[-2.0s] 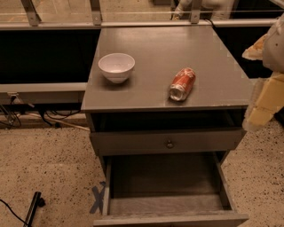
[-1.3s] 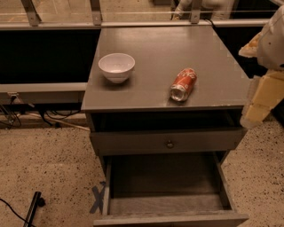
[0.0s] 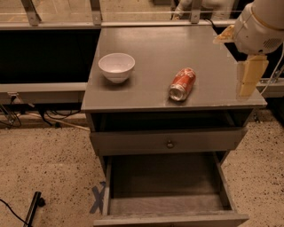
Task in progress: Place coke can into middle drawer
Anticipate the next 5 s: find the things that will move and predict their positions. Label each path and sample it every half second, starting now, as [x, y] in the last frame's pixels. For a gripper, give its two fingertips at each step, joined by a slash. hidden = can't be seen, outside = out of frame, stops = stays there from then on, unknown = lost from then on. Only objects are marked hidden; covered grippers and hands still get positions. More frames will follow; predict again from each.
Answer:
red coke can: [182, 84] [182, 84] [182, 84] [183, 84] [187, 85] [188, 86] [194, 83] [208, 76] [218, 82] [217, 92] [209, 120]
robot gripper: [213, 42]/[241, 100] [197, 43]/[233, 96] [177, 52]/[221, 93] [169, 65]/[211, 93] [175, 82]/[198, 92] [175, 84]/[199, 95] [181, 81]/[207, 94] [194, 73]/[218, 93] [206, 76]/[228, 101] [205, 85]/[224, 110] [201, 111]/[211, 138]

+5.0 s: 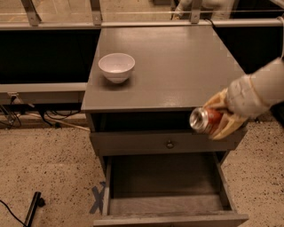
red coke can: [209, 120] [215, 153] [217, 164] [221, 174] [218, 180] [210, 185] [204, 188] [202, 187] [201, 186] [197, 192] [194, 193]
robot gripper: [201, 111]/[211, 138] [209, 143]/[214, 170] [212, 154]/[214, 179] [218, 164]/[220, 187] [216, 171]/[217, 193] [209, 175]/[211, 198] [203, 178]/[205, 200] [201, 177]/[203, 199] [200, 176]/[201, 198] [199, 179]/[201, 198] [203, 179]/[207, 201]

